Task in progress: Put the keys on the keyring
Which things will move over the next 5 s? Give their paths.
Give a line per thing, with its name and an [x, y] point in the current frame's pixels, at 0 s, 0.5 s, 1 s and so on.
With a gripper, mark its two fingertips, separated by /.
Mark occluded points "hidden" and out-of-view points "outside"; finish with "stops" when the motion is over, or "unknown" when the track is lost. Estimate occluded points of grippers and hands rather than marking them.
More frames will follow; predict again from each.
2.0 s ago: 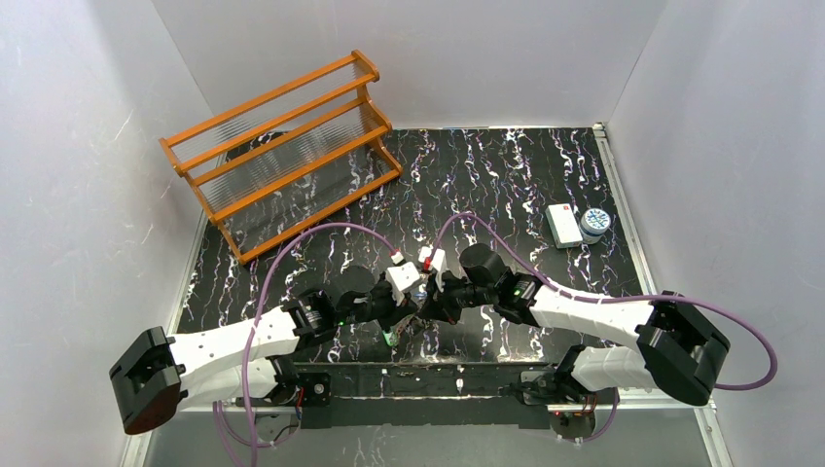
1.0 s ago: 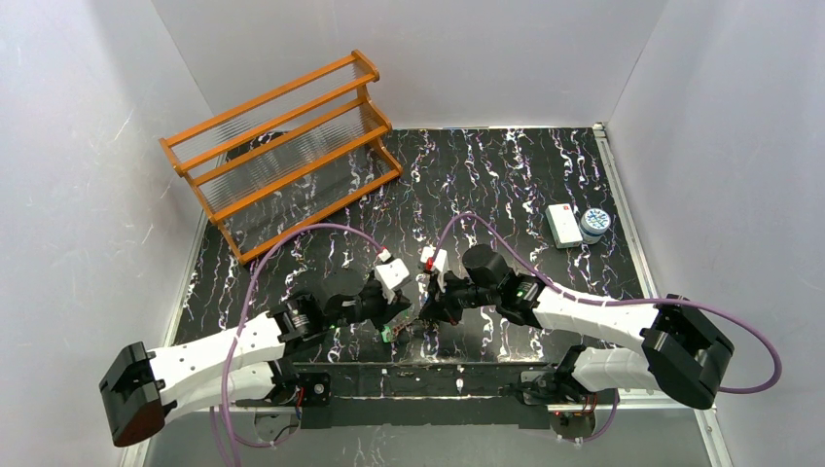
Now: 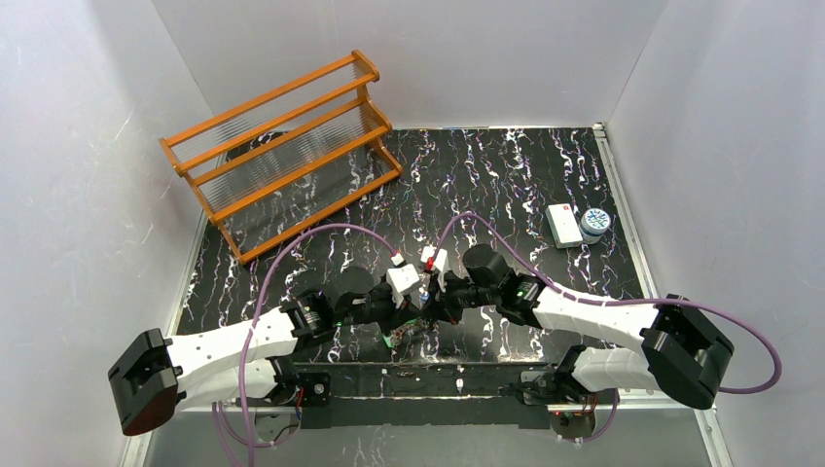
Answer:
keyring with coloured keys: [406, 325] [406, 325] [406, 325] [406, 325] [413, 327] [418, 331] [420, 332] [421, 333] [421, 335] [416, 333] [411, 332]
robot's left gripper: [418, 308]/[419, 311] [413, 306]/[414, 308] [412, 305]/[413, 307] [406, 306]/[408, 308] [398, 296]/[407, 314] [404, 298]/[410, 317] [413, 308]/[416, 322] [416, 312]/[418, 324] [421, 317]/[422, 324] [419, 317]/[419, 320] [417, 309]/[417, 312]

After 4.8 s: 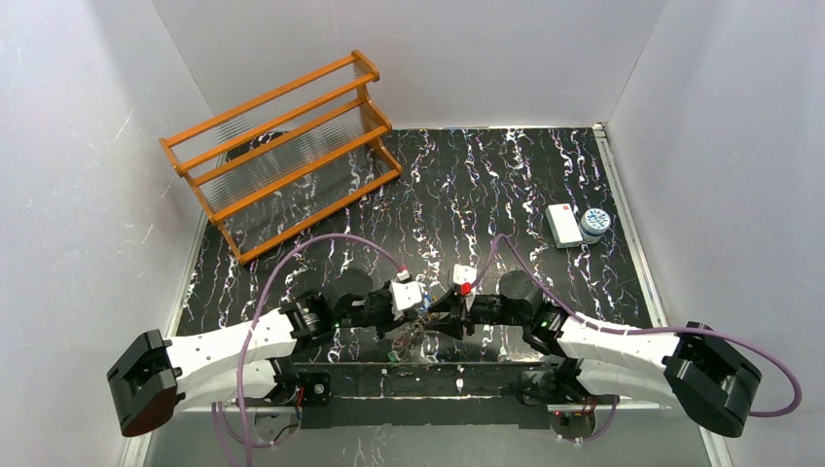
robot's left gripper: [416, 311]/[417, 314] [417, 309]/[417, 312] [415, 310]/[416, 313] [409, 299]/[414, 320] [421, 314]/[423, 327] [424, 319]/[425, 328] [425, 322]/[425, 326] [424, 314]/[424, 316] [414, 312]/[414, 314] stops
robot's right gripper: [425, 325]/[427, 309] [419, 324]/[420, 314] [417, 314]/[417, 314] [424, 320]/[424, 320] [429, 326]/[429, 326] [429, 326]/[429, 326] [429, 327]/[429, 327] [427, 322]/[429, 311] [422, 315]/[424, 302] [419, 321]/[420, 311] [415, 315]/[415, 315]

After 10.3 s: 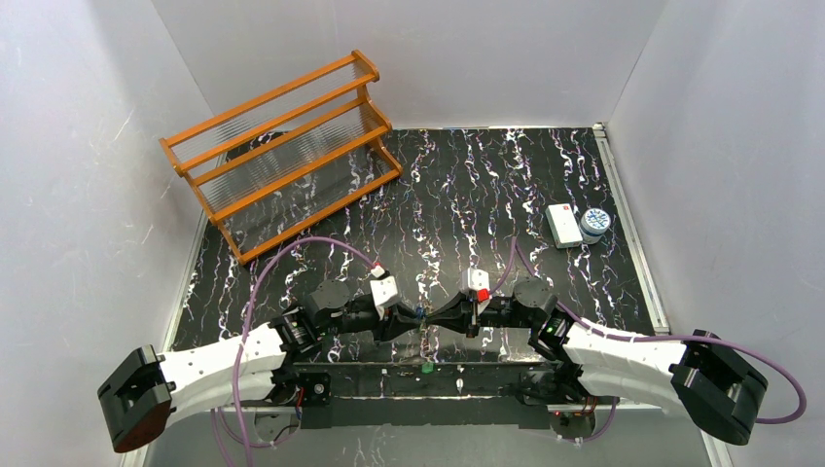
robot's right gripper: [424, 318]/[424, 318] [424, 318]/[424, 318] [424, 319]/[424, 319] [424, 318]/[424, 318] [424, 318]/[424, 318] [424, 318]/[424, 318] [425, 319]/[426, 307] [427, 311]/[429, 298] [424, 327]/[426, 311] [421, 325]/[422, 317] [423, 326]/[424, 320]

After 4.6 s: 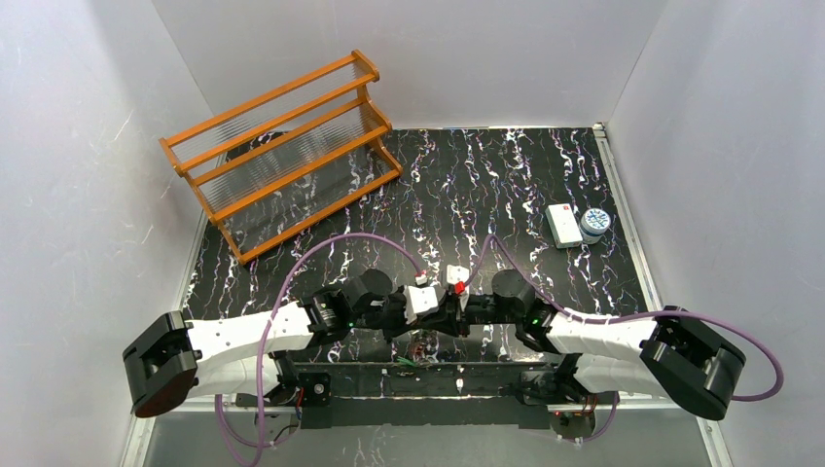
keyring with coloured keys: [414, 343] [413, 343] [420, 338] [426, 340] stops

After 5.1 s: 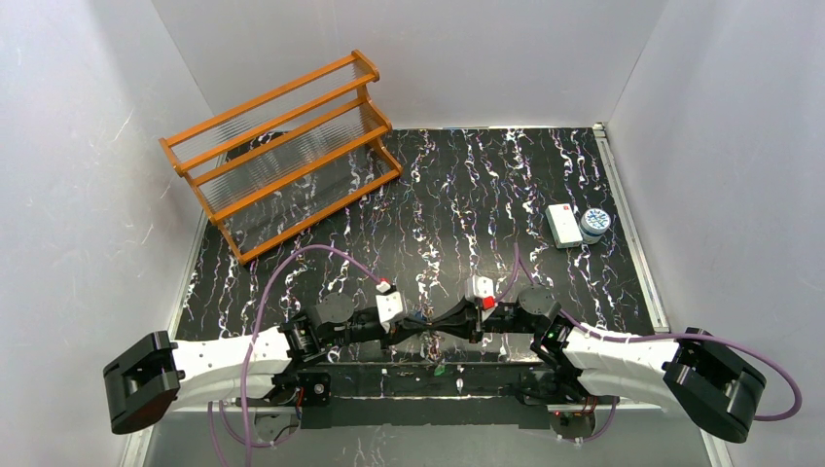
robot's left gripper: [426, 321]/[427, 323] [416, 319]/[416, 322] [422, 313]/[423, 316] [424, 313]/[424, 315] [422, 311]/[424, 318] [413, 309]/[417, 321] [422, 313]/[423, 316] [427, 319]/[428, 321] [418, 308]/[422, 320] [419, 313]/[423, 325] [413, 302]/[423, 328]

